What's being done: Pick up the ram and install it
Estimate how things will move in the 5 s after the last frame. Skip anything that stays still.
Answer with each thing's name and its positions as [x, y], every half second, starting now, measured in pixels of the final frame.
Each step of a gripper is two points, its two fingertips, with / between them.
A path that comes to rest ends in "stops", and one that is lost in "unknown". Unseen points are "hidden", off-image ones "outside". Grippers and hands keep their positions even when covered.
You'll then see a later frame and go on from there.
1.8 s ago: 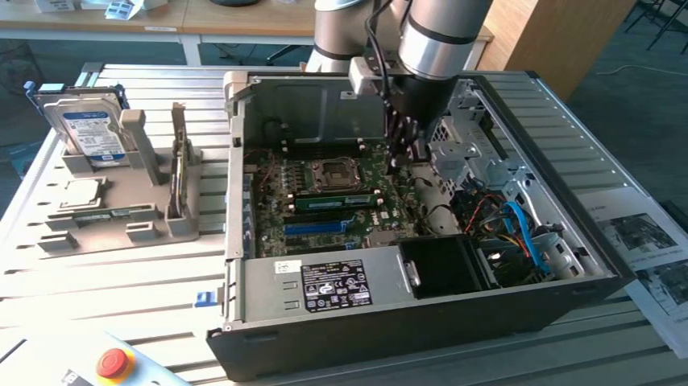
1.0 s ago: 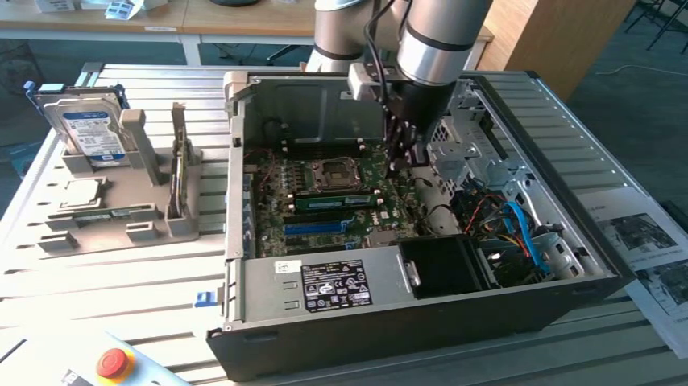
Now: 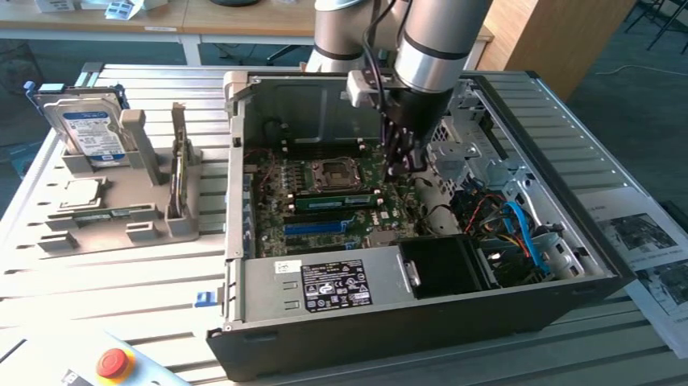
gripper: [387, 181]/[387, 181] [387, 183]/[387, 183] [386, 185]/[386, 185] [385, 187]/[385, 187] [384, 189]/[384, 189] [384, 190]/[384, 190] [383, 190]/[383, 190] [379, 191]/[379, 191] stops

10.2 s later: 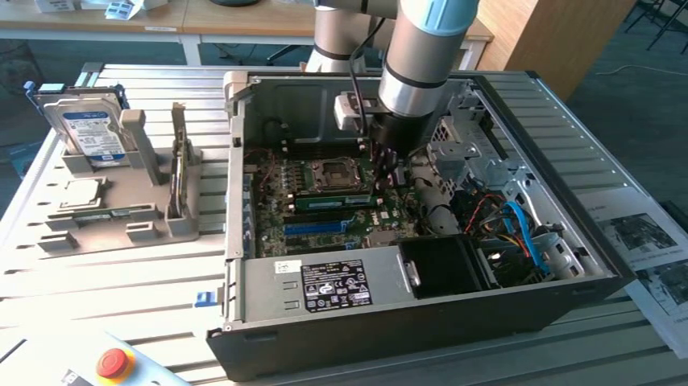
gripper: [375, 195]/[375, 195] [375, 195]/[375, 195] [375, 195]/[375, 195] [375, 195]/[375, 196] [375, 195]/[375, 196] [375, 196]/[375, 196] [375, 195]/[375, 195] [376, 193]/[376, 193] [366, 192]/[366, 192] [357, 193]/[357, 193] [348, 193]/[349, 193]

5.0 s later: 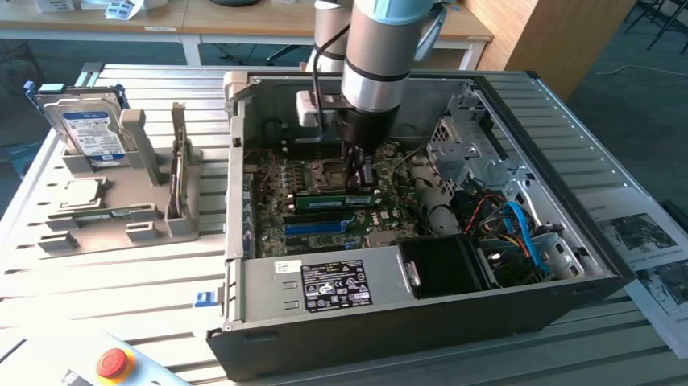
gripper: [348, 193]/[349, 193] [340, 194]/[340, 194] [331, 194]/[331, 194] stops

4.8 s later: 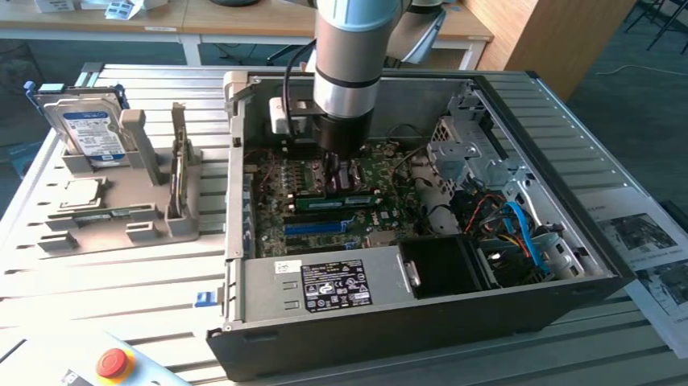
gripper: [329, 198]/[329, 198] [329, 198]/[329, 198] [329, 199]/[329, 199] [329, 199]/[329, 199] [329, 197]/[329, 198] [330, 194]/[330, 194] [330, 190]/[330, 190] [331, 185]/[331, 185] [332, 179]/[332, 179] [333, 173]/[333, 173] [334, 166]/[334, 167]

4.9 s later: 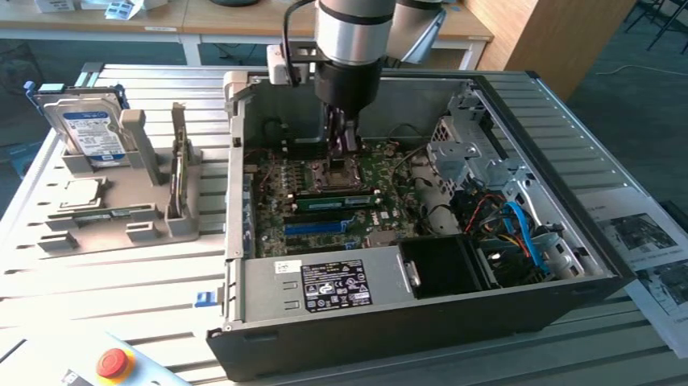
gripper: [333, 168]/[333, 168] [334, 162]/[334, 162] [335, 157]/[335, 157] [336, 152]/[336, 152] stops

